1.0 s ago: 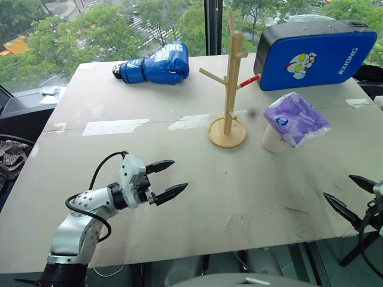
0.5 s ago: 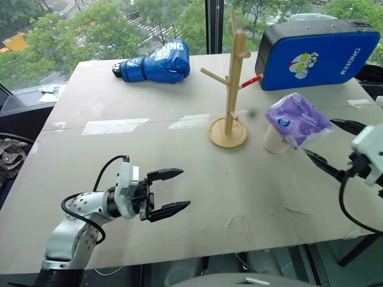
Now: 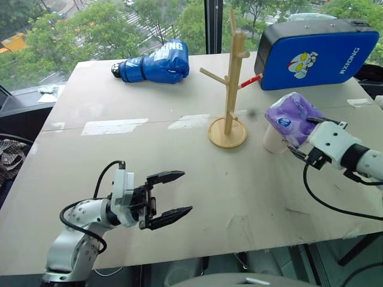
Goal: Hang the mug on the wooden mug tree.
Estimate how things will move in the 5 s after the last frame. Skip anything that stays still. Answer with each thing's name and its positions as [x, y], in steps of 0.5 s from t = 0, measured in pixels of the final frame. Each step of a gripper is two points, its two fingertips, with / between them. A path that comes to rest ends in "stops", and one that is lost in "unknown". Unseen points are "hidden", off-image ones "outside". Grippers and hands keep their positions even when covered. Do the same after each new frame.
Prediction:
purple tissue pack: [297, 120] [317, 101] [347, 135] [355, 143] [355, 143] [355, 143] [355, 143] [355, 143] [355, 143] hidden [355, 143]
pale pink mug: [282, 132] [282, 132] [282, 132] [282, 132] [282, 132] [279, 131] [282, 123] [266, 85] [253, 90] [242, 94] [245, 101]
left gripper: [185, 173]/[193, 207] [194, 169]/[205, 203] [198, 162]/[208, 195] [195, 159]/[204, 191] [194, 160]/[205, 192] [193, 159]/[207, 190] [193, 149]/[211, 178] [183, 129]/[204, 160] [181, 142]/[204, 170] [173, 149]/[196, 176] [164, 137]/[189, 162]
right gripper: [306, 119]/[287, 146] [323, 110]/[308, 122] [345, 139]/[335, 147] [348, 140]/[326, 152] [325, 129]/[304, 139] [300, 124]/[290, 132] [301, 112]/[297, 120] [279, 63]/[278, 73] [263, 66]/[262, 76] [248, 68]/[248, 80] [280, 77]/[273, 92]

